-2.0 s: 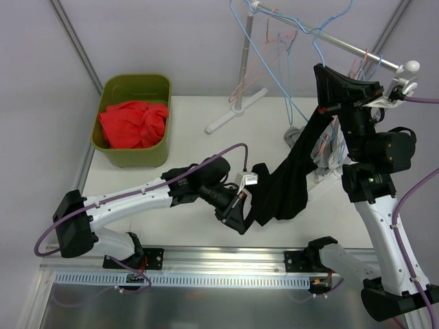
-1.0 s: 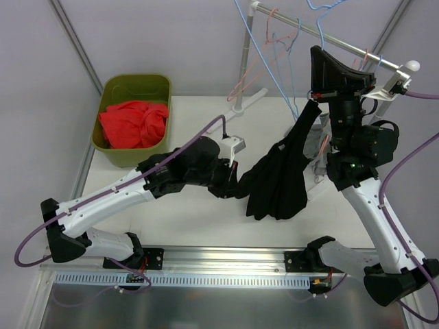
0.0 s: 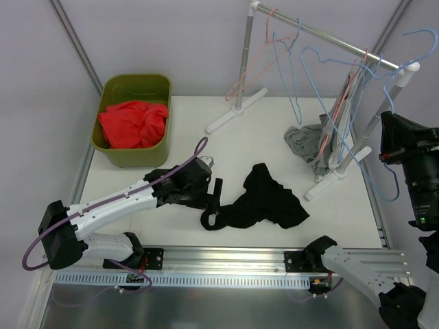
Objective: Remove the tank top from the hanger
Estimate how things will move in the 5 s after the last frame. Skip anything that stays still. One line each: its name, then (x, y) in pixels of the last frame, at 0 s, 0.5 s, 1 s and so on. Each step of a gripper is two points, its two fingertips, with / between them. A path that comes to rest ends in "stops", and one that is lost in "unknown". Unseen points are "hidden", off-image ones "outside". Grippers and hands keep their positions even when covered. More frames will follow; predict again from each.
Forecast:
black tank top: (262, 203) (262, 203) (262, 203) (262, 203) (262, 203) (262, 203) (262, 203) (262, 203) (262, 204) (251, 184) (207, 107)
blue wire hanger: (358, 110) (329, 106) (304, 93) (325, 75) (318, 75) (301, 78) (292, 72) (283, 67) (280, 68) (289, 65) (287, 63)
robot's left gripper: (195, 203)/(219, 208) (198, 201)/(221, 208) (197, 204)/(220, 212) (197, 204)/(219, 212) (198, 204)/(220, 212) (199, 203)/(221, 211) (199, 202)/(222, 210) (225, 186)/(247, 195) (257, 196)/(277, 206) (253, 206)/(255, 207) (186, 78)/(188, 77)
robot's right gripper: (386, 110)/(386, 110) (344, 97)/(345, 97) (312, 87)/(312, 87) (332, 60)/(332, 60) (314, 77)/(314, 77) (298, 84)/(298, 84) (278, 82)/(282, 83) (291, 101)/(322, 107) (319, 145)/(348, 147) (314, 154)/(343, 151) (314, 151)/(344, 148)

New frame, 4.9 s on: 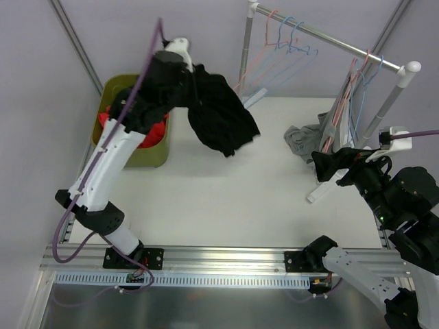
black tank top: (219, 112) (126, 81) (138, 120) (137, 125) (137, 125) (137, 125) (137, 125) (137, 125) (137, 125) (137, 125) (134, 123)
grey tank top: (317, 136) (317, 136) (317, 136) (317, 136) (317, 136) (317, 136) (317, 136) (317, 135) (317, 129) (309, 141) (293, 165)
pink wire hanger: (343, 104) (343, 104) (343, 104) (343, 104) (343, 104) (343, 104) (343, 104) (342, 100) (345, 89) (331, 135) (316, 159)
white tank top: (338, 147) (338, 147) (338, 147) (338, 147) (338, 147) (338, 147) (338, 147) (338, 147) (337, 147) (334, 148) (328, 155)
robot's left gripper: (200, 94)/(202, 94) (115, 56)/(116, 55) (151, 129)/(152, 128) (133, 114)/(153, 102) (139, 123)/(165, 115) (138, 156)/(164, 150) (143, 159)/(169, 154) (143, 160)/(169, 156) (149, 158)/(173, 155) (190, 118)/(210, 129) (279, 96)/(297, 115)
robot's right gripper: (314, 151)/(343, 148) (312, 152)/(341, 148) (292, 147)/(321, 143) (302, 127)/(333, 126) (328, 108)/(350, 112) (328, 107)/(343, 110) (335, 111)/(347, 114) (340, 106)/(340, 107) (343, 102)/(344, 103) (334, 154)/(335, 154) (321, 181)/(322, 181)

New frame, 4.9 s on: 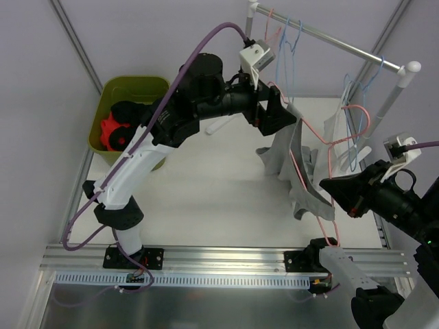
grey tank top: (293, 164) (291, 170) (257, 164) (239, 176) (241, 196) (242, 210) stops
pink wire hanger: (316, 158) (316, 164) (291, 159) (289, 137) (317, 119) (333, 103) (317, 92) (302, 81) (296, 78) stops
white tank top: (329, 155) (325, 158) (323, 160) (321, 163) stops
robot's left gripper: (276, 94)/(295, 116) (284, 110)/(284, 110) (206, 94)/(207, 94) (204, 135)/(205, 135) (216, 192)/(216, 193) (200, 186)/(222, 195) (197, 179)/(219, 188) (199, 183)/(219, 194) (210, 181)/(230, 192) (229, 203)/(249, 215) (239, 224)/(240, 225)
robot's right gripper: (322, 180)/(323, 179) (319, 178)/(319, 178) (304, 188)/(304, 187) (295, 132)/(296, 132) (305, 75)/(306, 75) (320, 133)/(320, 133) (314, 94)/(314, 94) (301, 84)/(301, 84) (288, 81)/(296, 85) (306, 99)/(331, 110) (314, 138)/(339, 140)

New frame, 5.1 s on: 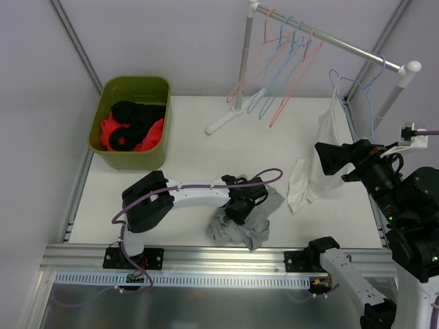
grey tank top: (243, 214) (205, 168) (155, 123) (138, 125) stops
white tank top: (320, 164) (320, 164) (320, 164) (320, 164) (320, 164) (320, 164) (319, 164) (318, 164) (319, 160) (313, 163) (299, 185)
blue wire hanger: (358, 110) (358, 110) (358, 110) (358, 110) (358, 110) (358, 110) (357, 110) (353, 111) (354, 109) (347, 123) (326, 162)
robot's left gripper: (237, 222)/(238, 223) (199, 129)/(201, 129) (142, 92)/(143, 92) (140, 139)/(141, 138) (125, 125)/(146, 111) (129, 128)/(155, 120) (137, 148)/(164, 142) (142, 151)/(167, 146) (148, 152)/(172, 147) (166, 133)/(190, 136) (267, 108)/(284, 125)
robot's right gripper: (318, 142)/(343, 144) (321, 144)/(347, 145) (322, 143)/(348, 144) (333, 147)/(363, 153) (332, 131)/(367, 137) (351, 121)/(389, 123) (351, 119)/(368, 120) (348, 116)/(352, 117) (351, 111)/(351, 111) (344, 128)/(344, 128) (324, 177)/(325, 177)

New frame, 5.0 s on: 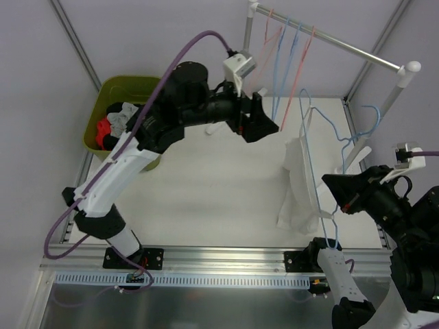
white tank top: (300, 184) (290, 200) (279, 200) (253, 196) (266, 205) (261, 215) stops
blue wire hanger: (327, 161) (321, 177) (314, 174) (301, 168) (348, 81) (390, 90) (344, 154) (336, 110) (326, 82) (315, 81) (308, 81)
robot's left gripper: (259, 108)/(277, 126) (292, 121)/(297, 125) (266, 113)/(267, 113) (221, 107)/(222, 107) (245, 170)/(246, 170) (222, 183)/(223, 183) (207, 176)/(231, 182) (204, 172)/(228, 180) (203, 180)/(226, 189) (210, 178)/(231, 188) (236, 179)/(257, 190)
robot's right gripper: (326, 174)/(326, 174) (317, 194)/(317, 194) (310, 192)/(310, 192) (306, 200)/(306, 200) (330, 113)/(330, 113) (374, 127)/(374, 127) (333, 170)/(333, 170) (328, 111)/(328, 111) (319, 84)/(320, 84) (303, 88)/(303, 88) (313, 105)/(337, 117)

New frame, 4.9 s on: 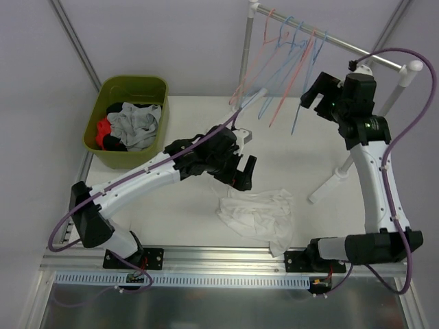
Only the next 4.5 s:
white tank top: (260, 216) (260, 217) (261, 219) (214, 156) (151, 106) (136, 113) (134, 119) stops
robot's left gripper: (229, 176)/(251, 187) (249, 202)/(269, 217) (254, 221)/(255, 221) (210, 150)/(211, 151) (138, 80)/(139, 80) (143, 133)/(144, 133) (111, 107)/(132, 93) (113, 158)/(140, 151) (116, 190)/(143, 183) (114, 190)/(142, 184)
robot's right gripper: (303, 96)/(326, 107) (341, 143)/(370, 156) (339, 155)/(371, 164) (341, 155)/(374, 163) (338, 155)/(369, 162) (330, 158)/(360, 165) (323, 157)/(352, 162) (313, 164)/(342, 165) (313, 191)/(342, 191) (319, 183)/(351, 184)

